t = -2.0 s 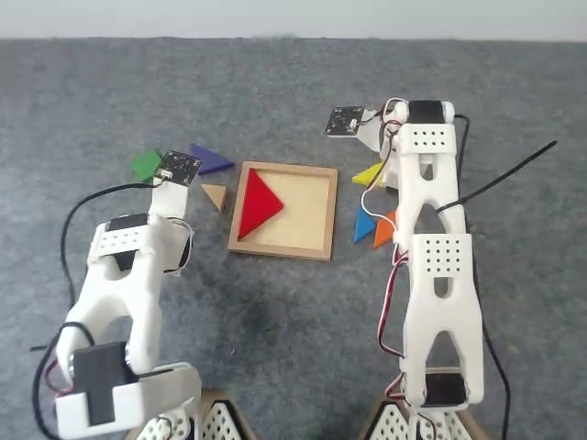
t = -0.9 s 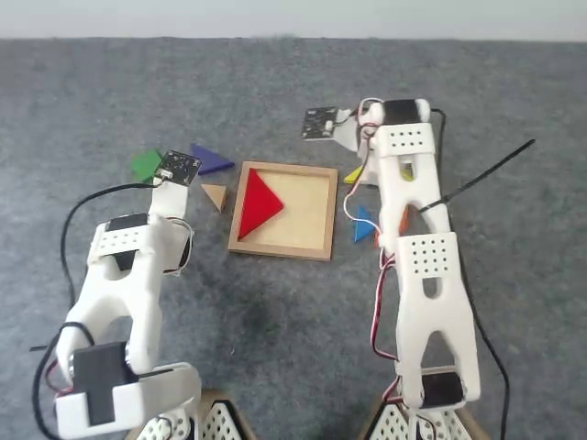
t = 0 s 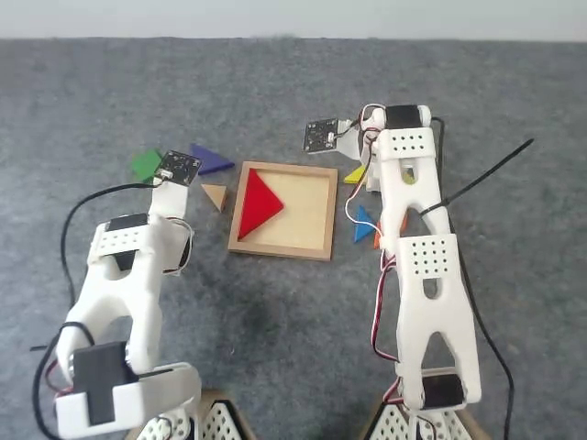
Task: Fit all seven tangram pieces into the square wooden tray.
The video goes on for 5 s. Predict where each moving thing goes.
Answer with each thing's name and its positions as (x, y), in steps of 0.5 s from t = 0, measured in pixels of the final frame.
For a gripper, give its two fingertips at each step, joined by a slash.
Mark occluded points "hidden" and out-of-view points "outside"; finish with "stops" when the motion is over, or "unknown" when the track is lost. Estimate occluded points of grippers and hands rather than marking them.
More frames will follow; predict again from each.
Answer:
large yellow triangle: (381, 171) (380, 175) (380, 176) (381, 175) (382, 175) (388, 177) (401, 185) (407, 189) (407, 189) (408, 188) (415, 178)
right gripper: (382, 188)/(381, 155) (382, 189)/(381, 157) (378, 192)/(383, 159) (375, 184)/(391, 158) (376, 186)/(390, 158) (382, 189)/(391, 160) (388, 178)/(404, 155) (414, 158)/(436, 158) (421, 157)/(433, 178) (413, 167)/(412, 196) (417, 163)/(424, 189)

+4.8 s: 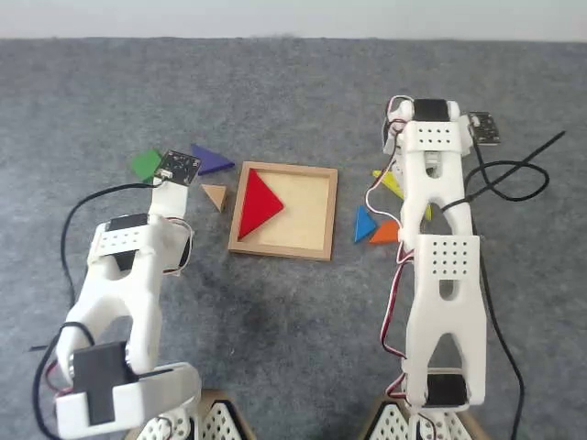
large yellow triangle: (410, 188) (423, 164) (429, 162) hidden hidden hidden (427, 169) stops
orange parallelogram: (395, 232) (392, 207) stops
right gripper: (415, 170)/(412, 200) (421, 152)/(443, 172) (418, 159)/(445, 164) (411, 165)/(436, 175) (412, 167)/(438, 174) (417, 168)/(443, 169) (408, 167)/(439, 163) (407, 171)/(439, 165) (409, 177)/(440, 170) stops

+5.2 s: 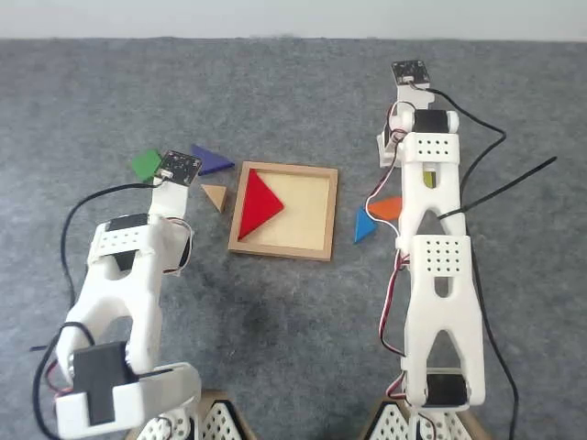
large yellow triangle: (423, 172) (422, 172) (422, 172) (422, 172) (422, 172) (419, 157) hidden hidden hidden (295, 193) hidden
right gripper: (409, 178)/(435, 173) (409, 176)/(433, 175) (409, 175)/(432, 176) (409, 174)/(432, 176) (409, 173)/(432, 176) (406, 160)/(429, 158) (357, 159)/(380, 153) (326, 174)/(347, 163) (302, 193)/(320, 176) (302, 199)/(319, 180) (304, 208)/(318, 192)

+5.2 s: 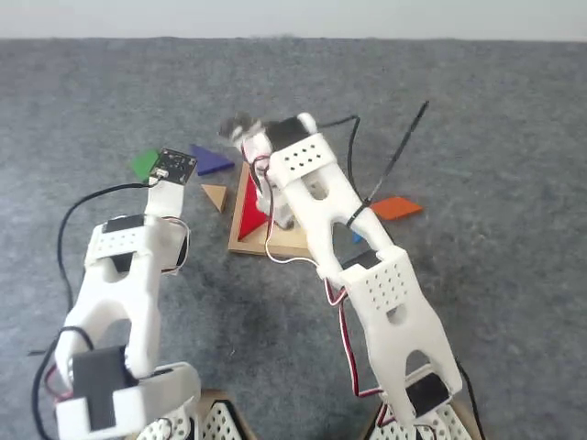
left gripper: (157, 256)/(170, 258) (160, 280)/(172, 283) (160, 280)/(172, 283) (160, 280)/(172, 283) (160, 280)/(172, 283) (160, 280)/(172, 283) (160, 280)/(172, 283) (160, 280)/(172, 283) (160, 280)/(172, 283) (160, 280)/(172, 283) (159, 270)/(173, 275)
right gripper: (295, 217)/(307, 203) (308, 206)/(317, 195) (308, 187)/(318, 179) (307, 168)/(319, 163) (285, 186)/(297, 183) (287, 190)/(297, 183) (286, 195)/(295, 187) (304, 197)/(314, 190) (318, 199)/(327, 193) (322, 202)/(332, 195) (362, 204)/(373, 198)

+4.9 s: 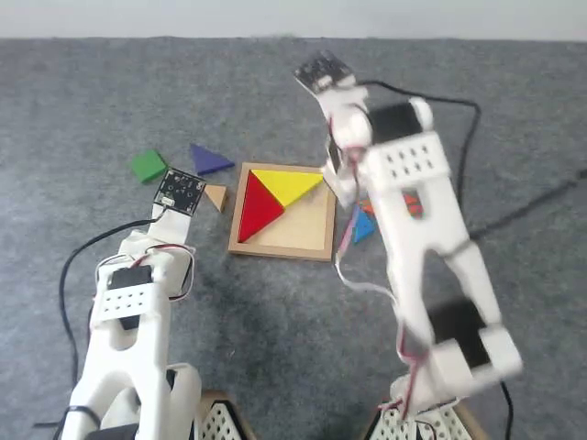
left gripper: (160, 280)/(172, 283) (155, 234)/(177, 240) (168, 197)/(199, 203) (189, 175)/(229, 167) (187, 166)/(228, 143) (190, 174)/(226, 150) (189, 174)/(221, 151) (189, 173)/(219, 150) (190, 173)/(217, 153) (191, 172)/(216, 154) (191, 167)/(212, 152)
right gripper: (360, 194)/(371, 188) (369, 244)/(380, 238) (374, 273)/(385, 268) (374, 274)/(385, 268) (371, 275)/(382, 270) (368, 277)/(379, 271) stops

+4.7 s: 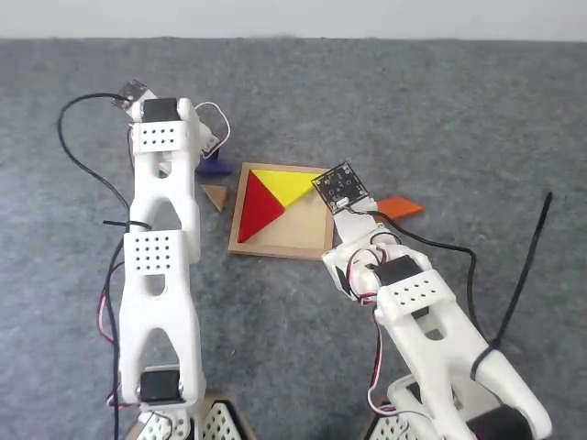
dark purple triangle: (207, 164) (208, 161) (208, 160) (207, 159) (199, 169) (184, 193) (177, 213) (176, 227) (175, 241) stops
small tan triangle: (216, 195) (216, 195) (216, 195) (216, 195) (214, 201) (212, 209) stops
left gripper: (191, 170)/(216, 154) (191, 165)/(210, 151) (190, 163)/(210, 151) (189, 161)/(210, 150) (182, 168)/(205, 162) (170, 189)/(194, 189) (164, 207)/(190, 208) (161, 225)/(188, 226) (157, 242)/(186, 245) (151, 243)/(194, 249) (149, 240)/(195, 247)

